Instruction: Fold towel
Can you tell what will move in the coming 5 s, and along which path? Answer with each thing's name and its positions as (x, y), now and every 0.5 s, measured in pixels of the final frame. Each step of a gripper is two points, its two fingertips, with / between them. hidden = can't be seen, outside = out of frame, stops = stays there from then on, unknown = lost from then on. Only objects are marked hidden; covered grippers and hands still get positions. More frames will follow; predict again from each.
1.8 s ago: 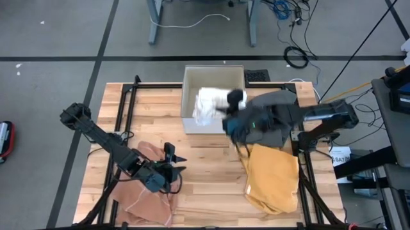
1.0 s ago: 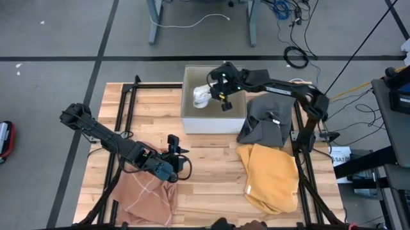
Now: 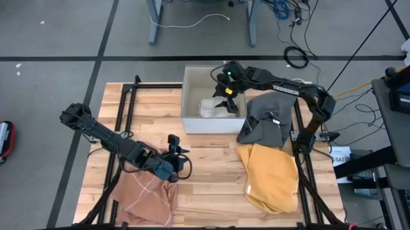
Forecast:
pink towel with white stripes: (147, 188) (147, 188) (147, 188) (147, 188) (147, 188) (147, 188) (148, 188) (163, 191) stops
robot's left gripper: (190, 152)/(189, 159) (189, 152)/(189, 159) (189, 157)/(188, 164) (184, 159)/(183, 166) (169, 153)/(170, 160) (168, 154)/(170, 160) (176, 159)/(176, 159) (200, 167)/(200, 167) (198, 163)/(198, 163) (197, 160)/(197, 160) (199, 162)/(199, 162)
robot's right gripper: (215, 106)/(213, 97) (222, 108)/(219, 97) (238, 146)/(232, 136) (232, 173)/(225, 163) (222, 180)/(217, 170) (219, 191)/(214, 181) (218, 193)/(213, 182) (214, 188)/(209, 177) (210, 184)/(206, 173) (205, 178)/(204, 168) (202, 172)/(202, 163)

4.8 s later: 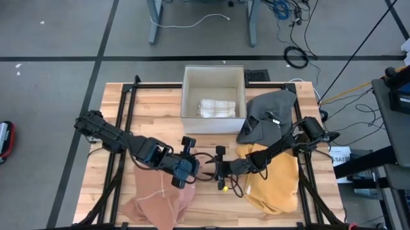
pink towel with white stripes: (163, 192) (163, 192) (163, 192) (163, 192) (165, 192) (175, 192) (183, 192) (187, 193) stops
robot's left gripper: (199, 162)/(199, 162) (201, 163)/(201, 163) (204, 164)/(204, 164) (205, 165)/(205, 165) (199, 165)/(199, 165) (203, 190)/(202, 193) (197, 174)/(196, 177) (195, 170)/(192, 177) (194, 164)/(192, 170) (185, 153)/(183, 159) (171, 152)/(169, 158)
robot's right gripper: (202, 172)/(202, 164) (202, 172)/(202, 164) (201, 174)/(201, 168) (202, 169)/(202, 165) (207, 171)/(207, 171) (231, 178)/(231, 178) (249, 180)/(249, 180) (252, 182)/(252, 182) (252, 182)/(252, 182) (253, 184)/(253, 184) (256, 186)/(256, 186)

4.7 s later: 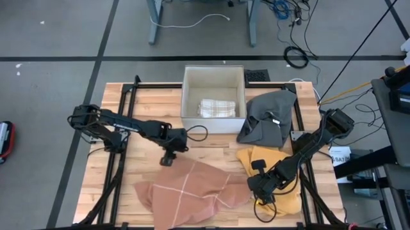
pink towel with white stripes: (189, 192) (190, 192) (190, 192) (190, 191) (191, 181) (202, 156) (208, 128) (213, 109) (209, 129) (206, 166) (206, 178)
robot's left gripper: (178, 151)/(176, 158) (174, 152)/(172, 158) (172, 159)/(172, 160) (175, 156)/(175, 156) (172, 142)/(172, 142) (150, 119)/(150, 119) (126, 79)/(126, 79) (110, 56)/(110, 56) (115, 97)/(115, 97) (123, 150)/(123, 150) (152, 187)/(152, 187)
robot's right gripper: (255, 186)/(255, 186) (256, 186)/(256, 186) (255, 186)/(255, 186) (251, 185)/(251, 185) (242, 178)/(242, 178) (267, 150)/(267, 150) (298, 111)/(298, 111) (313, 87)/(313, 87) (302, 124)/(302, 124) (285, 168)/(285, 168) (264, 194)/(264, 194)

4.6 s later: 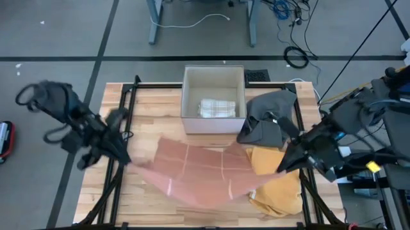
pink towel with white stripes: (205, 174) (206, 178) (206, 183) (207, 186) (208, 186) (208, 185) (208, 182) (209, 177) (209, 176) stops
robot's left gripper: (128, 163)/(128, 163) (156, 187)/(156, 187) (159, 182)/(159, 182) (163, 171)/(163, 171) (174, 171)/(174, 171) (173, 159)/(173, 159) (169, 148)/(169, 148) (166, 157)/(166, 157) (160, 157)/(160, 157) (155, 149)/(155, 149) (161, 148)/(161, 150)
robot's right gripper: (280, 173)/(280, 173) (260, 195)/(260, 195) (257, 198)/(257, 198) (259, 196)/(259, 196) (259, 181)/(259, 181) (254, 169)/(254, 169) (252, 144)/(252, 144) (249, 135)/(249, 135) (247, 131)/(247, 131) stops

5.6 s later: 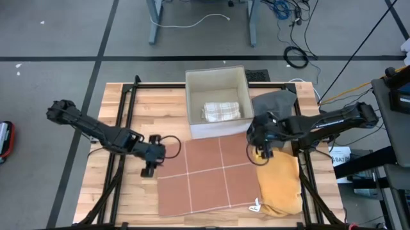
robot's left gripper: (164, 158)/(162, 166) (165, 185)/(162, 194) (163, 207)/(160, 216) (165, 206)/(162, 215) (166, 201)/(164, 209) (163, 209)/(162, 214) (166, 212)/(163, 222) (169, 221)/outside (169, 216)/(166, 225) (165, 209)/(165, 209) (164, 209)/(164, 209)
robot's right gripper: (252, 143)/(251, 135) (252, 184)/(248, 176) (256, 210)/(253, 202) (258, 207)/(255, 199) (253, 206)/(251, 198) (255, 202)/(253, 194) (254, 203)/(252, 195) (253, 203)/(250, 195) (252, 202)/(250, 194) (252, 202)/(249, 194) (250, 206)/(247, 197)

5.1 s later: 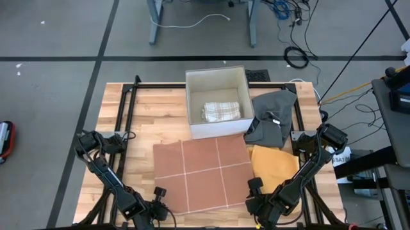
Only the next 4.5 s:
pink towel with white stripes: (204, 174) (204, 174) (204, 174) (206, 177) (207, 175) (210, 158) (210, 160) (208, 175) (207, 181) (207, 183)
robot's left gripper: (164, 209)/(164, 209) (164, 209)/(164, 209) (164, 209)/(164, 209) (160, 199)/(160, 199) (164, 184)/(164, 184) (158, 150)/(158, 150) (160, 160)/(160, 160) (162, 195)/(162, 195) (159, 205)/(157, 209) (171, 205)/(168, 210)
robot's right gripper: (249, 207)/(247, 198) (250, 206)/(248, 199) (249, 199)/(249, 199) (249, 199)/(249, 199) (254, 176)/(254, 176) (261, 142)/(261, 142) (262, 151)/(262, 151) (252, 203)/(252, 203) (252, 212)/(250, 207) (249, 213)/(245, 204)

